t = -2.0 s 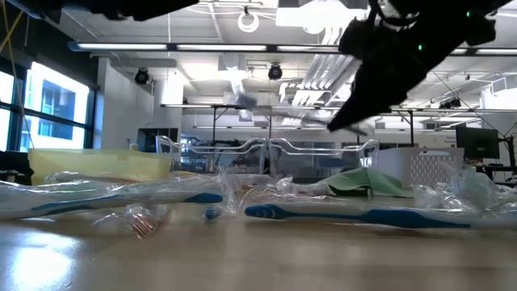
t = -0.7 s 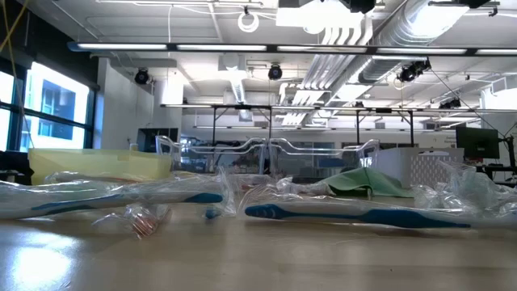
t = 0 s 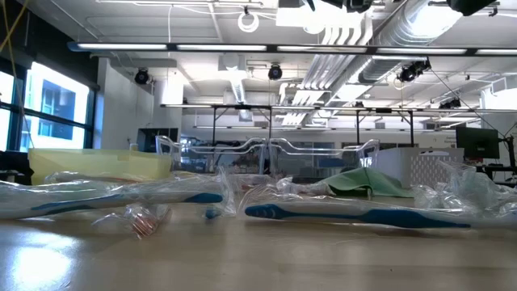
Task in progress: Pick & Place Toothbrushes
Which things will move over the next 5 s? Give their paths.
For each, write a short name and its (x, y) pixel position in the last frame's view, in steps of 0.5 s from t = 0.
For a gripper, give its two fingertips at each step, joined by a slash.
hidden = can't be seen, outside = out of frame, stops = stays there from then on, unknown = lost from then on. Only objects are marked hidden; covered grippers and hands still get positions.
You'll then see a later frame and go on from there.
wrapped grey toothbrush: (309, 2) (309, 3) (307, 4) (300, 5) (274, 7) (235, 9) (174, 17) (149, 36) (137, 72) (125, 108) hidden
robot's left gripper: outside outside outside outside outside outside outside (157, 20)/(157, 20) (136, 59)/(136, 59) (132, 103)/(133, 104) (122, 131)/(122, 131)
robot's right gripper: outside outside outside outside outside/(325, 3) (323, 12)/(328, 20) (323, 12)/(328, 24) (325, 15)/(328, 28) (325, 17)/(328, 31) (327, 24)/(330, 37) (328, 27)/(331, 40)

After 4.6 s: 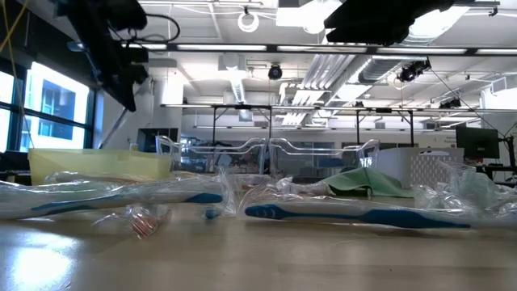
robot's left gripper: (131, 111)/(132, 111) (120, 134)/(121, 134) (119, 133)/(124, 134) (151, 102)/(153, 102) (156, 44)/(156, 44) (179, 19)/(179, 19) (183, 10)/(183, 10) (181, 14)/(181, 14) stops
robot's right gripper: (327, 24)/(330, 37) (328, 28)/(331, 41) (328, 27)/(331, 41) (328, 28)/(332, 41) (328, 28)/(332, 42) (327, 27)/(332, 41) (328, 28)/(332, 42) (327, 27)/(332, 41) (327, 29)/(331, 41) (328, 18)/(330, 36) outside

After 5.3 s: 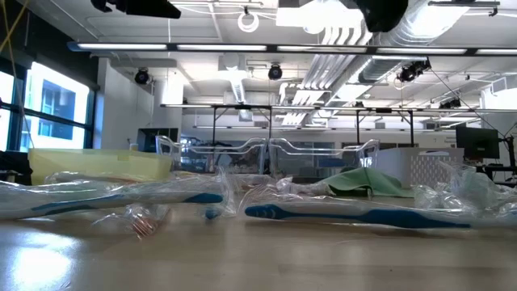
wrapped blue and white toothbrush: (386, 215) (386, 215) (386, 215) (389, 215) (392, 215) (384, 212) (355, 116) (328, 70) (302, 42) (277, 14) (265, 15)
wrapped green and white toothbrush: (473, 192) (473, 192) (473, 192) (478, 193) (483, 194) (474, 193) (455, 150) (443, 153) (432, 170) (422, 187) (420, 190)
robot's left gripper: (181, 17)/(180, 17) (177, 32)/(176, 32) (176, 35)/(175, 35) (175, 36)/(175, 36) (174, 38)/(174, 38) (174, 38)/(174, 38) (174, 38)/(174, 38) (174, 37)/(174, 38) (174, 37)/(174, 37) (200, 17)/(200, 17) (233, 20)/(233, 20)
robot's right gripper: outside (337, 42)/(327, 69) (367, 151)/(350, 163) (395, 187)/(374, 192) (413, 227)/(390, 219) (394, 220)/(393, 220) (359, 124)/(358, 125) (311, 6)/(311, 8) outside outside (255, 1)/(256, 2)

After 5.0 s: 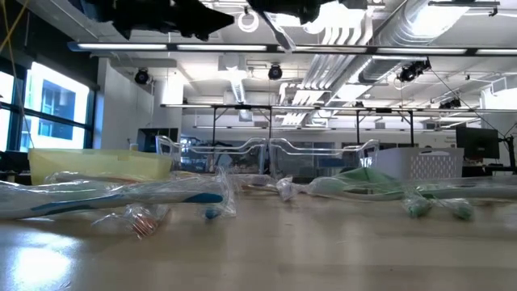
wrapped blue and white toothbrush: (265, 15) (263, 10) (263, 9) (263, 10) (263, 12) (264, 12) (254, 22) (225, 67) (205, 90) (191, 118) (203, 139)
robot's left gripper: (233, 20)/(233, 20) (238, 4)/(238, 3) outside outside outside outside (245, 0)/outside (224, 57)/(224, 57) (204, 88)/(204, 88) (198, 108)/(198, 108) (213, 131)/(213, 131)
robot's right gripper: (255, 1)/(256, 2) outside outside outside (260, 3)/(260, 3) (259, 1)/(260, 3) outside (313, 28)/(314, 34) (273, 78)/(273, 78) (255, 37)/(255, 37) (259, 36)/(259, 37)

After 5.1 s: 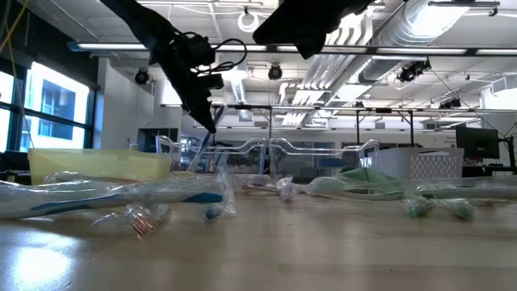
wrapped blue and white toothbrush: (205, 141) (208, 174) stops
robot's left gripper: (213, 132)/(213, 132) (213, 131)/(214, 132) (214, 130)/(216, 131) (223, 124)/(224, 124) (237, 112)/(238, 113) (244, 99)/(244, 100) (242, 84)/(242, 84) (222, 54)/(222, 54) (186, 39)/(186, 40) (180, 29)/(180, 29) (178, 26)/(178, 26)
robot's right gripper: (260, 38)/(260, 38) (260, 38)/(260, 38) (259, 38)/(259, 38) (258, 36)/(258, 36) (260, 42)/(260, 42) (260, 51)/(260, 51) (268, 77)/(268, 77) (287, 28)/(287, 28) (346, 6)/(346, 7) (354, 37)/(354, 37) (355, 31)/(355, 31)

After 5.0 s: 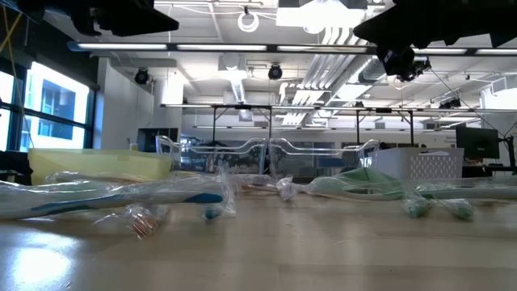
robot's left gripper: (178, 26)/(178, 26) (178, 26)/(178, 26) (180, 24)/(179, 24) (195, 48)/(195, 49) (205, 114)/(205, 114) (213, 135)/(213, 135) (216, 154)/(210, 155) (217, 174)/(210, 175) (219, 177)/(212, 179) (215, 179)/(213, 180) (218, 168)/(218, 168)
robot's right gripper: (355, 31)/(355, 31) (361, 19)/(361, 19) (342, 25)/(342, 25) (343, 28)/(343, 28) (344, 32)/(344, 33) (345, 40)/(345, 40) (347, 46)/(347, 46) stops

